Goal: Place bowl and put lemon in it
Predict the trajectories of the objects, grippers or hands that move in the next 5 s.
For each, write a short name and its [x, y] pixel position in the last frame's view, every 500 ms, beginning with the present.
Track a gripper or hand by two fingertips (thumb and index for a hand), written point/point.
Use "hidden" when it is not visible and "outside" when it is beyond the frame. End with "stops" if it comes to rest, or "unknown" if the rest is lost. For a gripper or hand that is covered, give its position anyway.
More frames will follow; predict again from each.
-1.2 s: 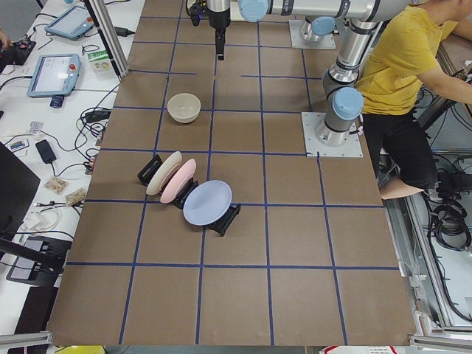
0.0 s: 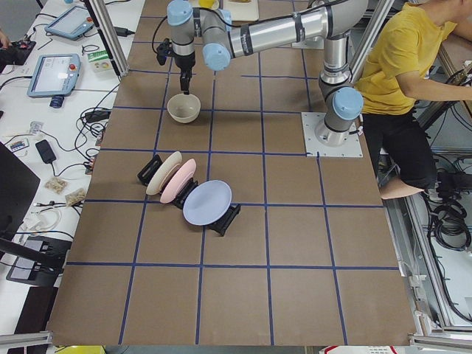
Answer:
cream bowl: [184, 108] [184, 108] [184, 108] [183, 107] [183, 106] [182, 103] [192, 86] [206, 67] [210, 65] [211, 68] [212, 69]
yellow lemon: [206, 3] [206, 3] [206, 3] [206, 3] [206, 3] [206, 3] hidden hidden hidden [201, 15] [204, 29]
right black gripper: [187, 94]/[185, 88] [184, 107]/[182, 100] [181, 120]/[180, 111] [179, 125]/[179, 117] [180, 121]/[179, 116] [180, 116]/[180, 113] [191, 100]/[191, 97] [206, 79]/[206, 76] [209, 77]/[210, 73] [209, 80]/[210, 74] [208, 74]/[209, 68]
left black gripper: outside outside outside outside outside [205, 7]/[206, 1] outside outside outside [198, 18]/[201, 13] [201, 33]/[204, 26]
human hand on the left: outside outside outside outside outside outside outside outside outside [454, 100]/[449, 106] [441, 101]/[437, 109]

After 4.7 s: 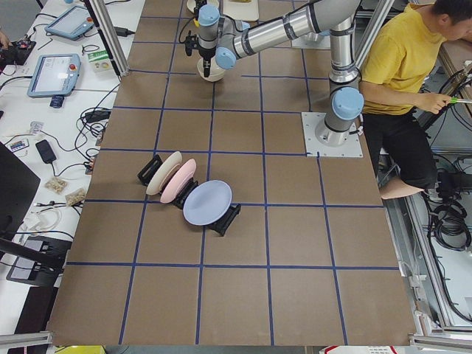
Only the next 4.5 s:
yellow lemon: [202, 21] [205, 35] [207, 48] [210, 62] [211, 65] [212, 68] stops
right black gripper: [206, 77]/[207, 71] [210, 71]/[210, 66] [213, 66]/[213, 61] [216, 61]/[216, 56] [217, 60]/[217, 56] [218, 60]/[218, 55] stops
left black gripper: [200, 25]/[203, 18] [202, 39]/[205, 32] [205, 53]/[207, 45] [207, 66]/[209, 59] [208, 69]/[210, 61] [210, 70]/[211, 62] [209, 63]/[210, 56] [207, 52]/[208, 45] outside outside
human hand on the left: [451, 98]/[446, 105] [434, 104]/[429, 112] [417, 110]/[412, 119] [401, 116]/[395, 126] [398, 126]/[392, 134] [396, 137]/[389, 142] [396, 143]/[389, 148] [401, 144]/[393, 151] [405, 142]/[396, 151] [410, 140]/[398, 152]
human hand on the right: outside outside outside [427, 69]/[430, 77] [414, 90]/[418, 99] [399, 111]/[405, 123] [394, 125]/[399, 138] [399, 127]/[402, 141] [403, 126]/[406, 140] [406, 125]/[409, 138]

